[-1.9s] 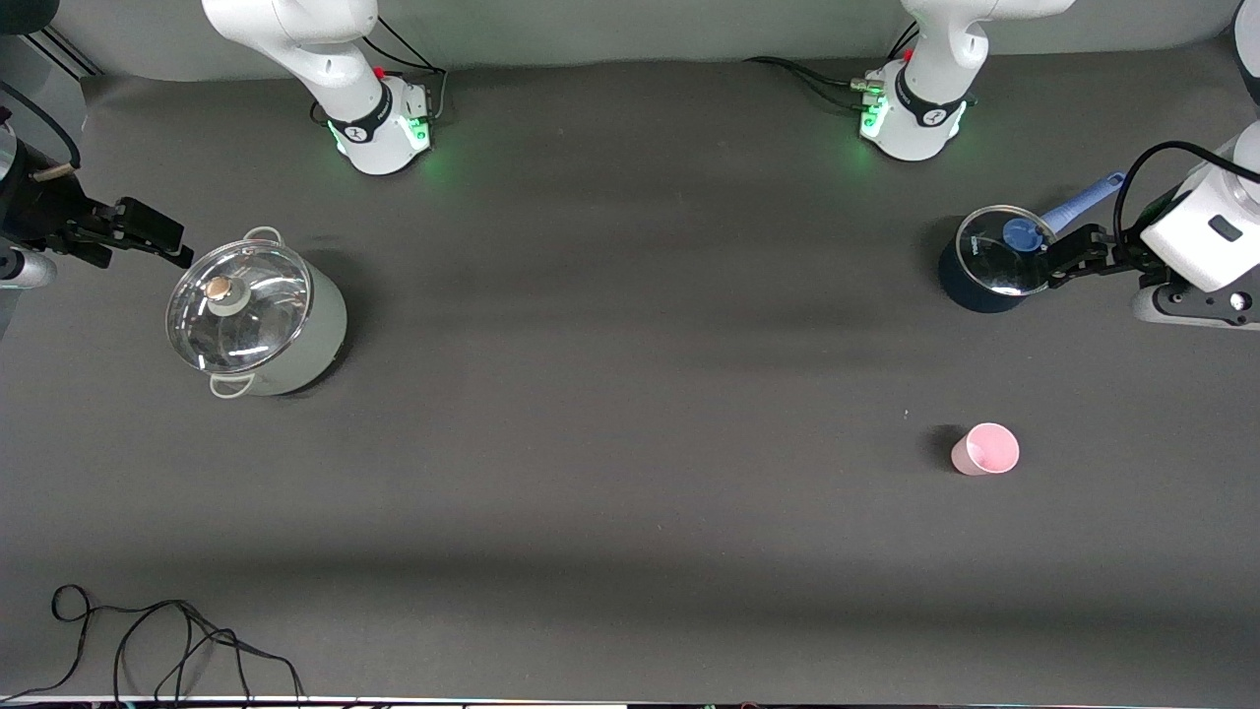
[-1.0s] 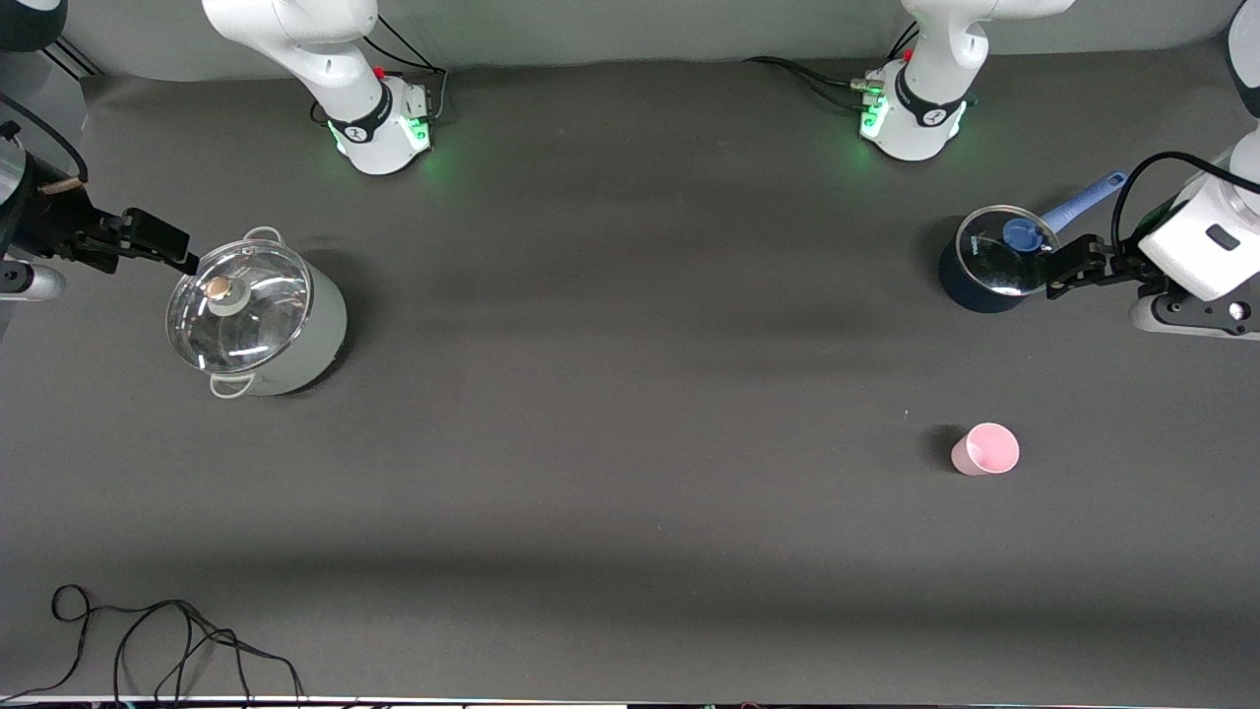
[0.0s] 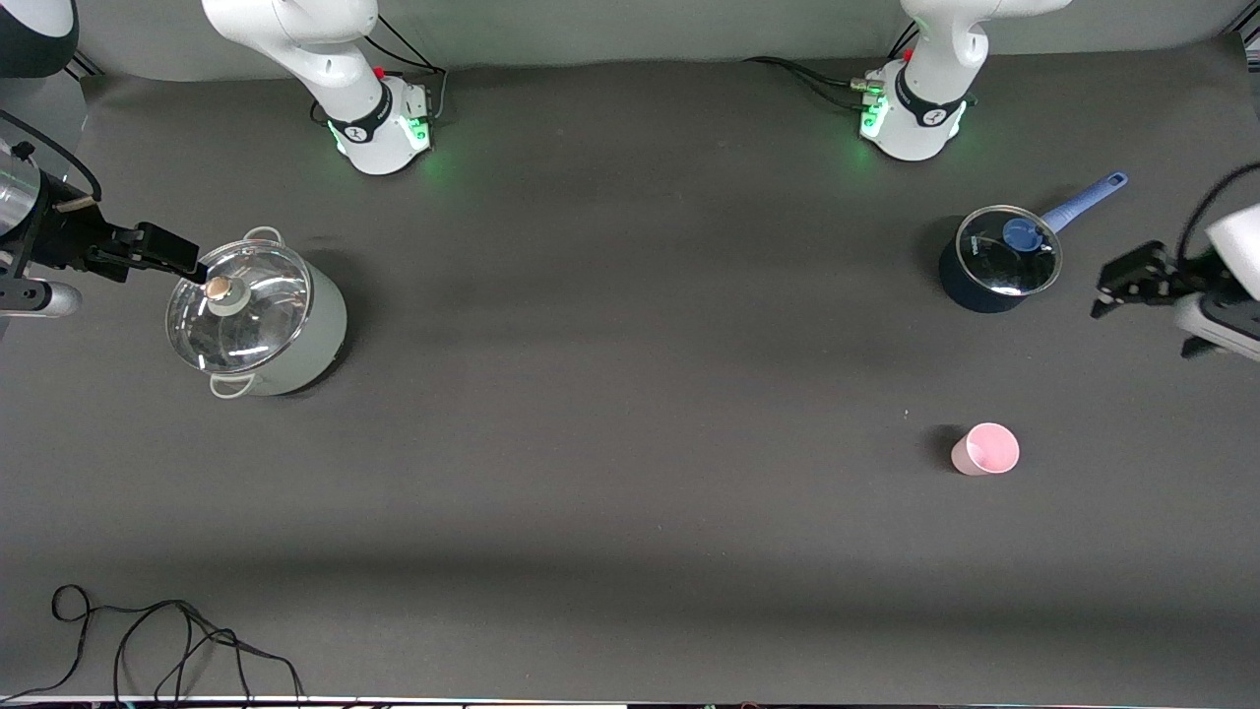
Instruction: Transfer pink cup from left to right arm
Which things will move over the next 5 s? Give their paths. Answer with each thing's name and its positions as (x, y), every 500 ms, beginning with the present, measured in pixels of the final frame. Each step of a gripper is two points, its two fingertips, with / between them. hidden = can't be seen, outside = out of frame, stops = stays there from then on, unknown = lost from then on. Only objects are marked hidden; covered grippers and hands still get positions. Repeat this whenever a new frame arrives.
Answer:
pink cup: (986, 449) (986, 449) (986, 449) (986, 449) (986, 449) (986, 449) (970, 457) (939, 472) (871, 454) (733, 367) (646, 308)
robot's left gripper: (1099, 315)/(1181, 352) (1126, 369)/(1167, 425) (1080, 403)/(1104, 461) (1022, 409)/(1051, 459) (982, 417)/(1013, 464) (959, 429)/(990, 476) (956, 444)/(978, 476) (942, 466)/(966, 499) (845, 458)/(873, 492) (696, 364)/(722, 401) (618, 293)/(647, 333)
robot's right gripper: (129, 275)/(202, 277) (130, 275)/(202, 277) (130, 275)/(203, 277) (132, 275)/(204, 277) (132, 275)/(204, 277) (132, 275)/(204, 277) (132, 275)/(204, 277) (132, 275)/(204, 277) (154, 266)/(216, 284) (279, 237)/(319, 284) (442, 237)/(470, 301)

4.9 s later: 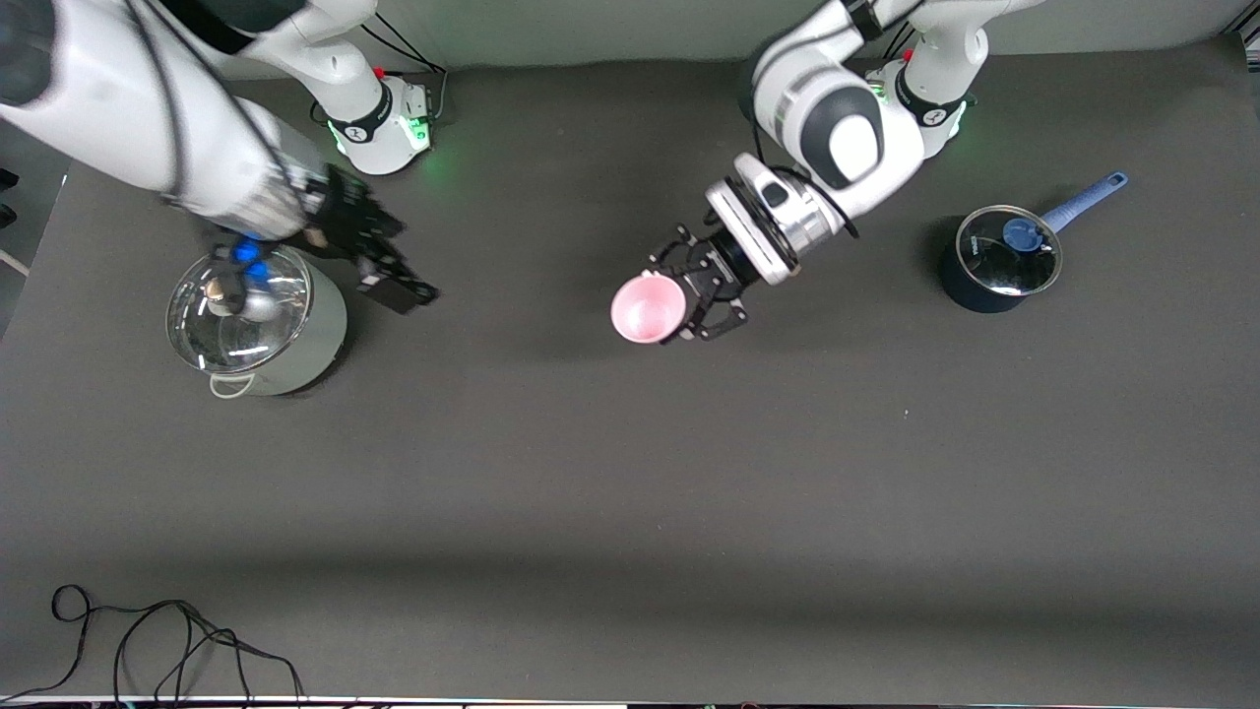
pink cup: (648, 309) (641, 303) (635, 297) (628, 292) (624, 291) (621, 290) (610, 294) (542, 303) (414, 320) (349, 348) (308, 372)
robot's left gripper: (632, 303)/(659, 343) (608, 285)/(637, 326) (609, 285)/(638, 326) (610, 286)/(640, 326) (610, 286)/(640, 326) (608, 284)/(637, 324) (605, 281)/(635, 322) (617, 284)/(663, 342) (683, 360)/(733, 410) (717, 394)/(770, 444) (729, 407)/(781, 461)
robot's right gripper: (403, 234)/(434, 296) (515, 229)/(545, 292) (554, 219)/(585, 279) (581, 244)/(612, 304) (585, 243)/(619, 300) (602, 261)/(615, 280) (605, 268)/(609, 272) (560, 293)/(564, 297) (342, 306)/(347, 308) (232, 344)/(237, 344) (289, 373)/(293, 373)

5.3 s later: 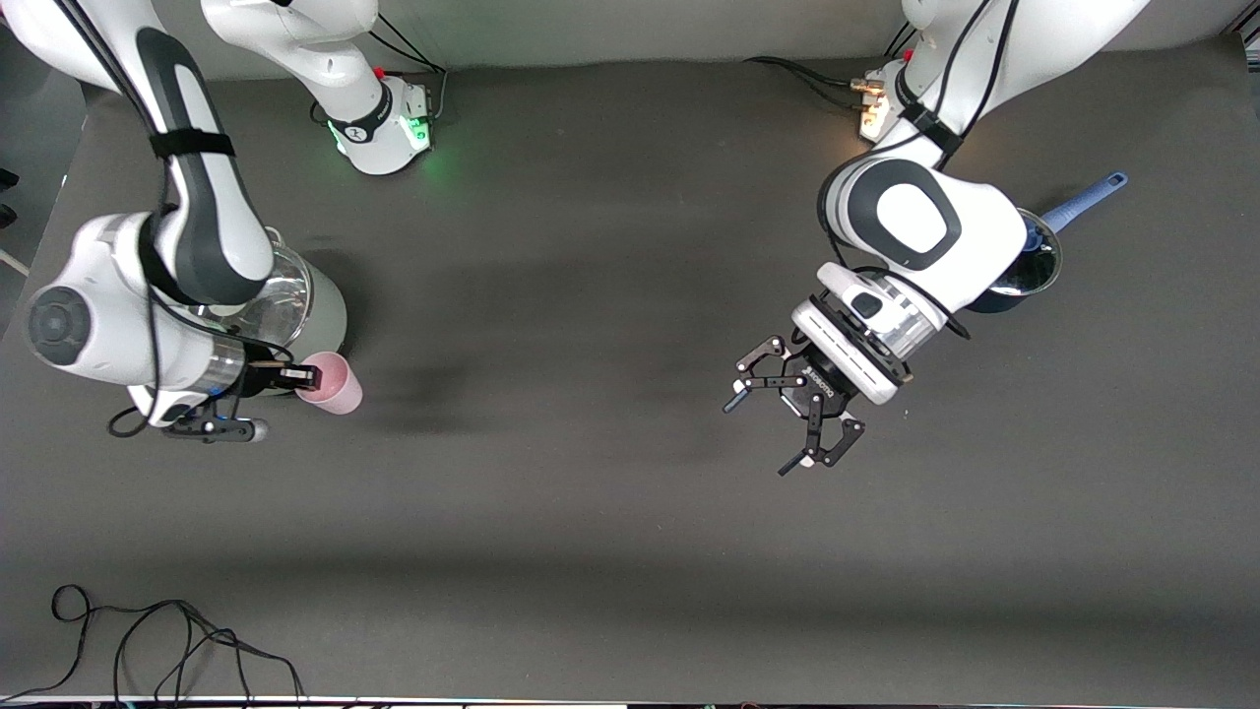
pink cup: (329, 382) (355, 398) (362, 404) stops
robot's left gripper: (727, 416)/(778, 473) (763, 402)/(803, 467) (906, 355)/(948, 418) (947, 336)/(1006, 379) (948, 336)/(1010, 376) (949, 337)/(1011, 375) (947, 339)/(1009, 374) (949, 338)/(1012, 371) (949, 338)/(1012, 371) (951, 338)/(1016, 365) (1006, 340)/(1077, 344)
robot's right gripper: (311, 384)/(315, 384) (339, 399)/(342, 399) (316, 399)/(343, 401) (220, 346)/(280, 345) (133, 288)/(206, 287) (131, 290)/(204, 289) (125, 289)/(198, 290) (114, 273)/(185, 275) stops

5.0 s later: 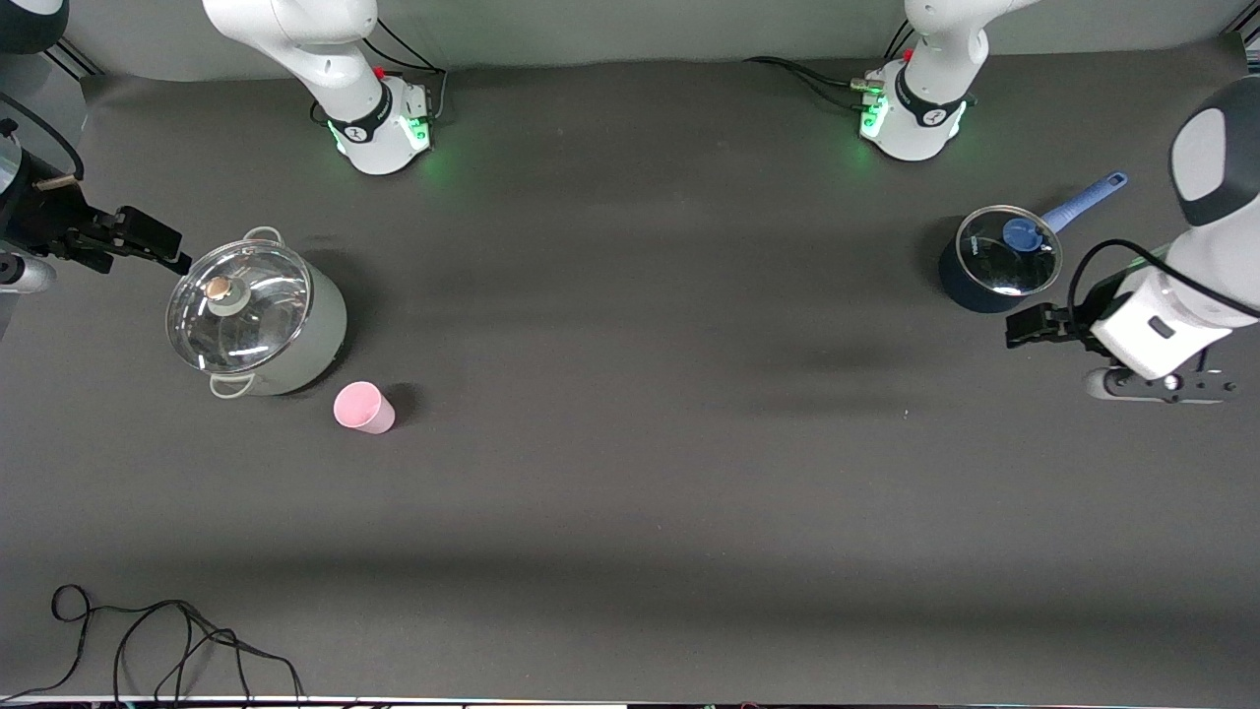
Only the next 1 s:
robot's left gripper: (1008, 341)/(1080, 344) (1029, 339)/(1103, 340) (1029, 309)/(1109, 314)

